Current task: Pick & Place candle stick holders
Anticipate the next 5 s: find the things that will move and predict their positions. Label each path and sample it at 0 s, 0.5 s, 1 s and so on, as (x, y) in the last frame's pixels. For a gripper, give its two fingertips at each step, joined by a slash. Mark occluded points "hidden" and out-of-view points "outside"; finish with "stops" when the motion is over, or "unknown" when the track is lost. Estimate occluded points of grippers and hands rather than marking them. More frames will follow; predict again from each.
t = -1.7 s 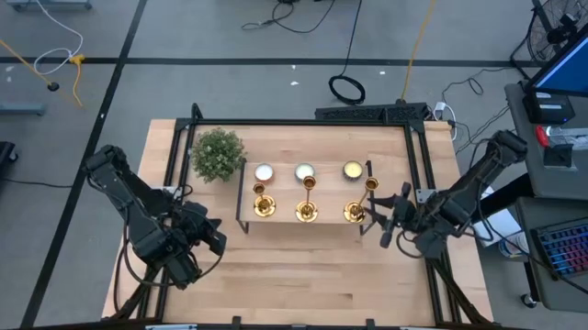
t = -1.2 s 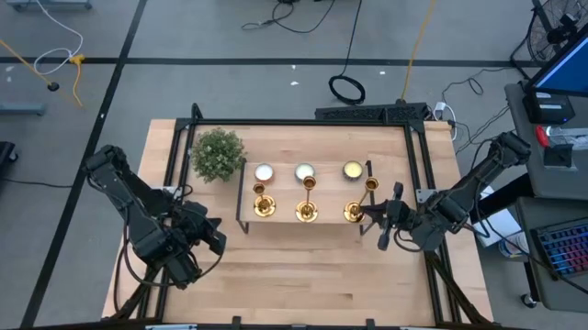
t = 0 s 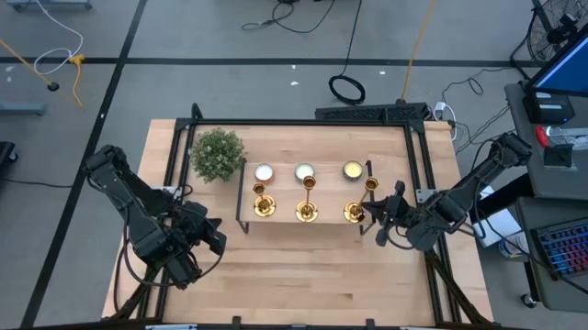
robot's left gripper: (220, 219)/(220, 219) (220, 219)/(220, 219) (220, 219)/(220, 219) (219, 219)/(219, 219) (219, 220)/(219, 220) (219, 220)/(219, 220) (219, 220)/(219, 220) (219, 220)/(219, 220) (219, 219)/(219, 219) (221, 213)/(221, 213) (262, 246)/(262, 246)
robot's right gripper: (361, 203)/(361, 203) (358, 203)/(358, 203) (359, 201)/(359, 201) (363, 196)/(363, 196) (370, 210)/(370, 210) (362, 210)/(362, 210) (358, 211)/(358, 211) (357, 208)/(357, 208) (356, 221)/(356, 221) (355, 236)/(355, 236) (354, 244)/(354, 244)

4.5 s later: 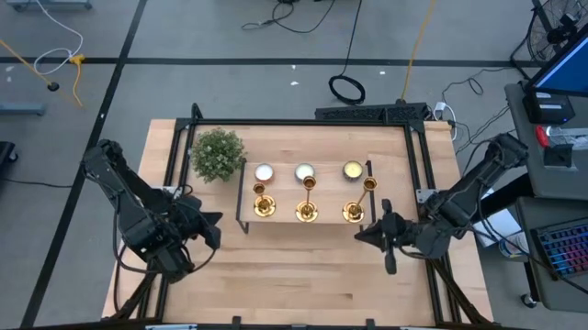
robot's left gripper: (221, 213)/(221, 213) (262, 246)/(262, 246) (300, 266)/(300, 266) (313, 232)/(313, 232) (316, 218)/(316, 218) (315, 212)/(315, 212) (315, 209)/(315, 209) (314, 207)/(314, 207) stops
robot's right gripper: (355, 236)/(355, 236) (354, 244)/(354, 244) (363, 246)/(363, 246) stops

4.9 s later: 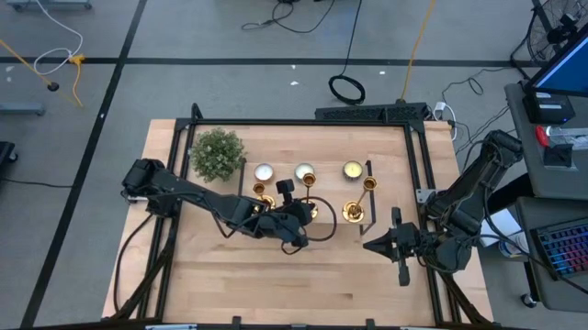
robot's left gripper: (315, 204)/(315, 204) (315, 210)/(315, 210) (302, 223)/(302, 223) (285, 225)/(285, 225) (284, 225)/(284, 225) (283, 226)/(283, 226) (281, 228)/(281, 228) (275, 221)/(275, 221) (275, 232)/(275, 232) (274, 230)/(274, 230) (272, 222)/(272, 222)
robot's right gripper: (363, 246)/(363, 246) (364, 247)/(364, 247) (354, 238)/(354, 238) (353, 228)/(353, 228) (352, 214)/(352, 214) (353, 209)/(353, 209) (352, 215)/(352, 215) (347, 233)/(347, 233) (351, 242)/(351, 242) (356, 251)/(356, 251) (376, 234)/(376, 234)

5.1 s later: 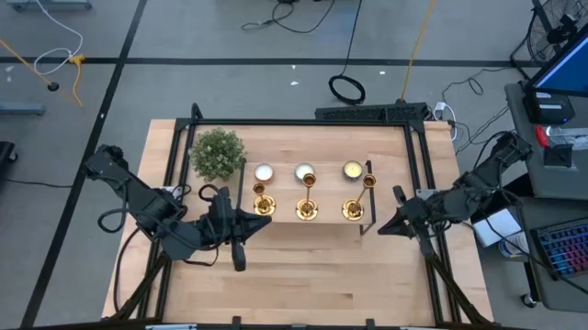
robot's right gripper: (378, 233)/(378, 233) (382, 234)/(382, 234) (381, 229)/(381, 229) (377, 223)/(377, 223) (370, 213)/(370, 213) (366, 206)/(366, 206) (367, 198)/(367, 198) (375, 194)/(375, 194) stops

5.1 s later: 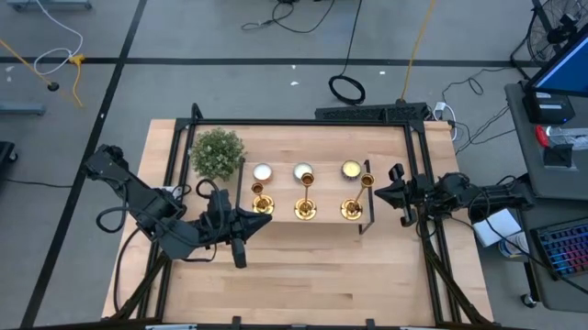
robot's left gripper: (273, 217)/(273, 217) (270, 217)/(270, 217) (250, 210)/(250, 210) (233, 214)/(233, 214) (222, 237)/(222, 237) (209, 230)/(209, 230) (218, 217)/(218, 217) (226, 199)/(226, 199) (225, 197)/(225, 197) (228, 196)/(228, 196) (232, 189)/(232, 189)

